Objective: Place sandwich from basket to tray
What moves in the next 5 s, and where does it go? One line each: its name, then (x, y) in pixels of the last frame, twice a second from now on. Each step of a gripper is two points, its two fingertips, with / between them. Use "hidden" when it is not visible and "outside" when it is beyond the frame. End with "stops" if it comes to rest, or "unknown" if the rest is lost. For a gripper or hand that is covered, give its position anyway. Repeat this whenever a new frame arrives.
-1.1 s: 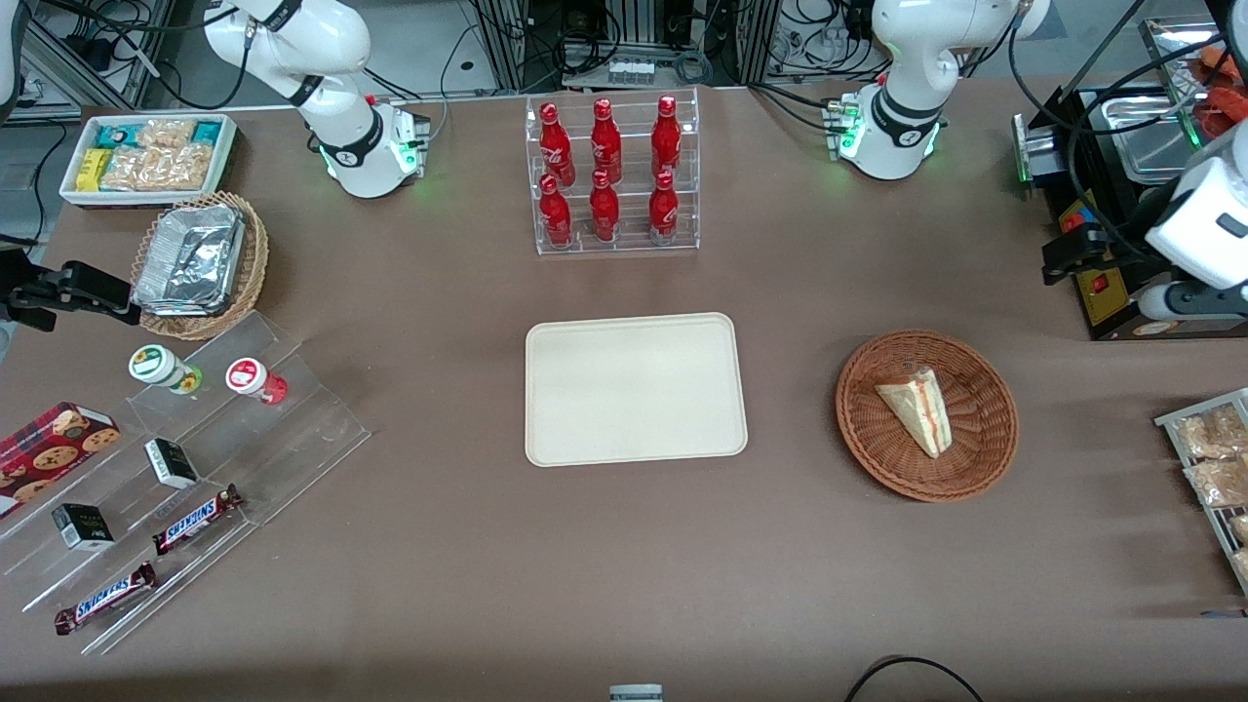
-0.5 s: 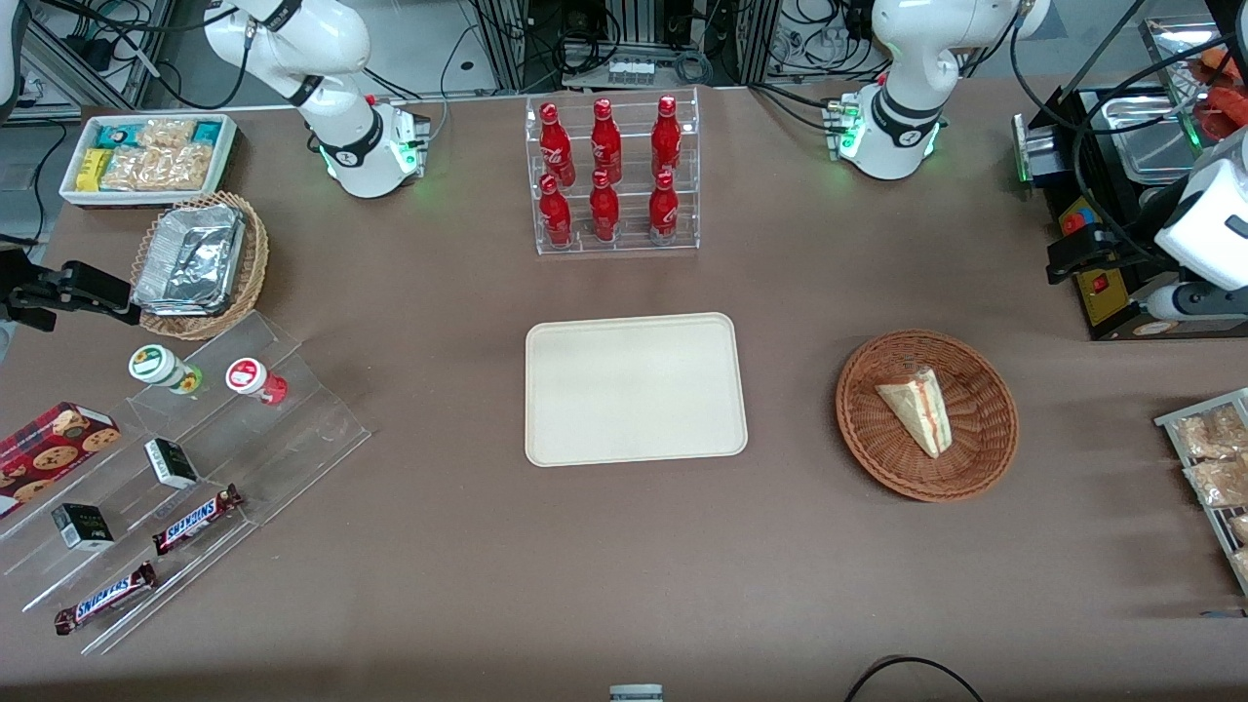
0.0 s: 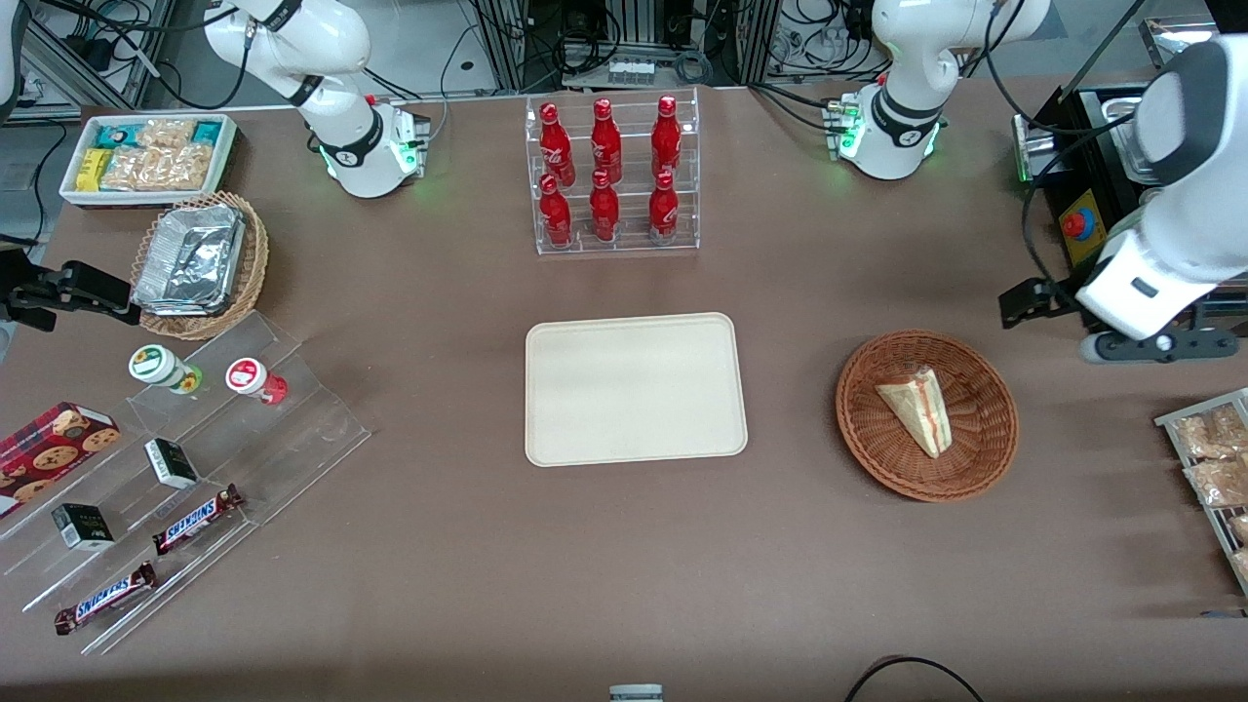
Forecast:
triangular sandwich: (918, 409) (918, 409) (918, 409) (918, 409) (918, 409) (919, 409) (937, 404) (880, 405) (790, 402) (695, 397) (638, 394)
gripper: (1009, 321)/(1082, 318) (962, 365)/(1020, 350) (918, 391)/(967, 369) (909, 396)/(956, 375) (900, 399)/(947, 378) (902, 400)/(932, 386) (929, 387)/(940, 382) (888, 377)/(900, 375) (757, 367)/(769, 367) (671, 368)/(681, 369) (631, 371)/(640, 371)

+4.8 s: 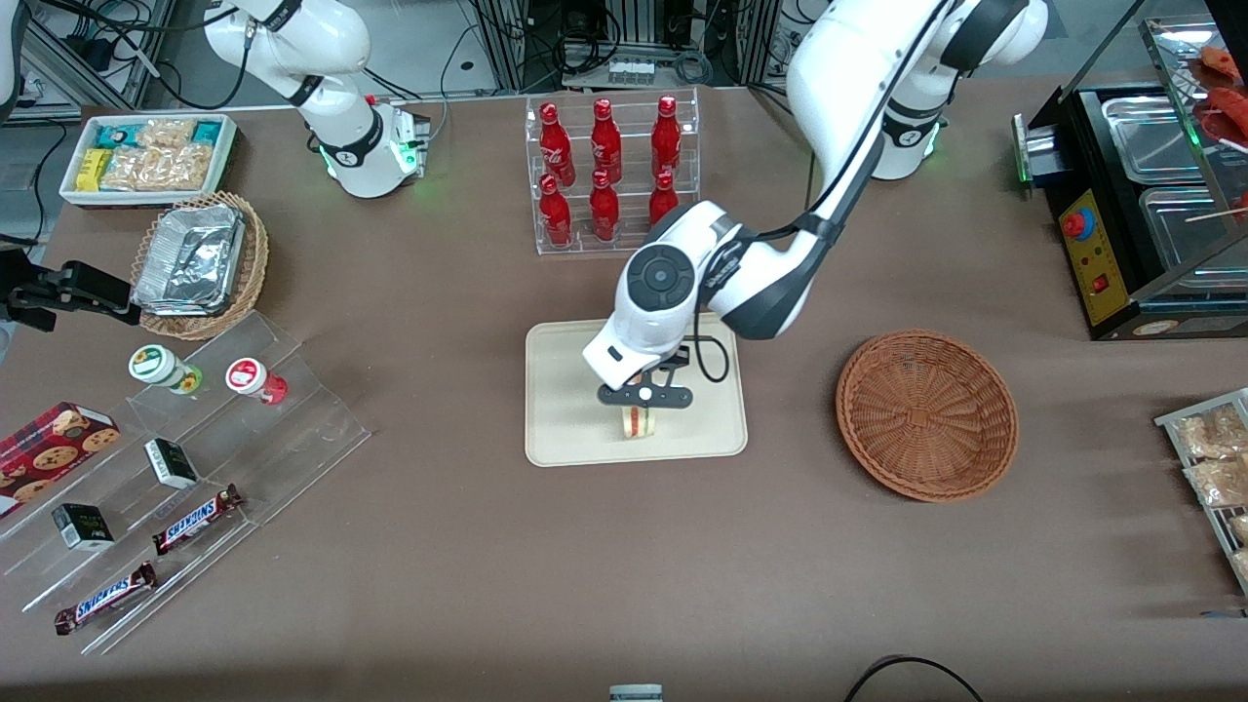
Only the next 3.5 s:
gripper: (635, 371)/(645, 371) (631, 370)/(640, 371) (625, 375)/(650, 375) (621, 369)/(680, 365) (759, 351)/(828, 334) (905, 303)/(984, 291) (1011, 268)/(1093, 266) (1053, 248)/(1136, 249)

